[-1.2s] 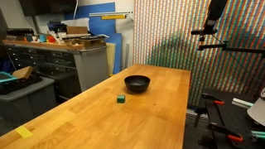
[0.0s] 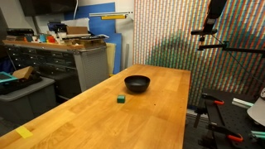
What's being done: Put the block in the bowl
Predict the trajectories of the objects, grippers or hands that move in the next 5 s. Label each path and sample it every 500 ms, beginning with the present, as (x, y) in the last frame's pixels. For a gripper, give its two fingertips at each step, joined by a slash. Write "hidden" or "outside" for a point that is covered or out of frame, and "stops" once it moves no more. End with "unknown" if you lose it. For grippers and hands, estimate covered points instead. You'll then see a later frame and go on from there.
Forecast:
gripper: (206, 27)/(205, 32) (197, 31)/(195, 36) (170, 46)/(165, 53) (151, 57)/(146, 65) (135, 67)/(130, 76) (128, 77)/(123, 86) (122, 84)/(119, 94) (120, 88)/(118, 97) (123, 88)/(122, 97) (124, 91)/(122, 99) (123, 95)/(122, 101)

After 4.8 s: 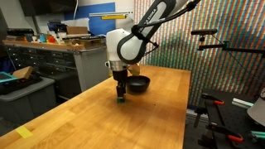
green block: (121, 99) (121, 99) (120, 98) (119, 94) (119, 86) (120, 78) (124, 74) (131, 76) (136, 78) (136, 80) (135, 83)
gripper: (124, 93)/(122, 101) (122, 96)/(121, 101) (122, 97)/(121, 101) (118, 92)/(117, 95) (115, 82)/(113, 86) (118, 74)/(115, 77) (128, 72)/(123, 74) (135, 74)/(131, 76) (139, 79)/(134, 81) (139, 82)/(134, 84) (138, 76)/(128, 79)

